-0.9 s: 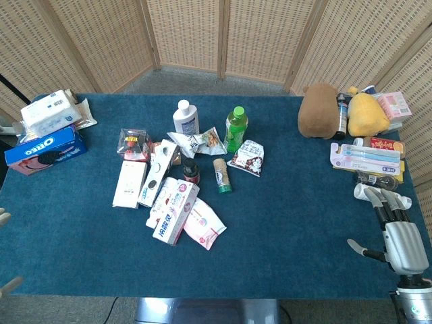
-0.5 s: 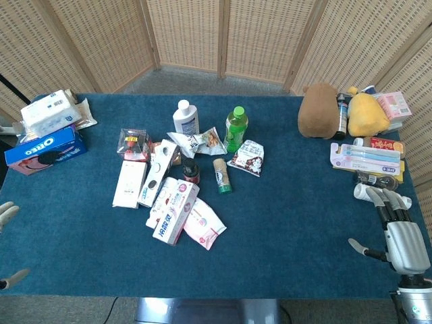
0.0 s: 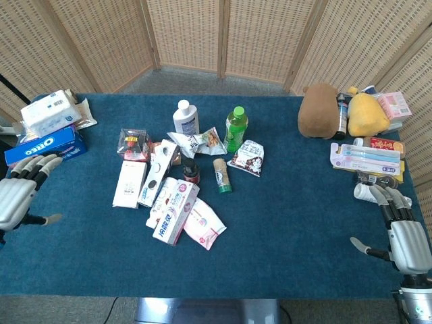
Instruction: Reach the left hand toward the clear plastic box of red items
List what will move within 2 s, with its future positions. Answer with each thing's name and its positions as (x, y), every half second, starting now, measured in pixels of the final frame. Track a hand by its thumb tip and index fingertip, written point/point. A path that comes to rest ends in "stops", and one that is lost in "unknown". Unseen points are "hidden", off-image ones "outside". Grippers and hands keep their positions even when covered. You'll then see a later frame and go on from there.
left hand: (61, 216)/(61, 159) (99, 174)/(101, 124) (119, 161)/(125, 116) (132, 163)/(139, 123) (131, 160)/(135, 126)
right hand: (351, 238)/(371, 187) (359, 234)/(383, 182) (364, 230)/(388, 179) (369, 228)/(394, 176) (367, 228)/(393, 176)

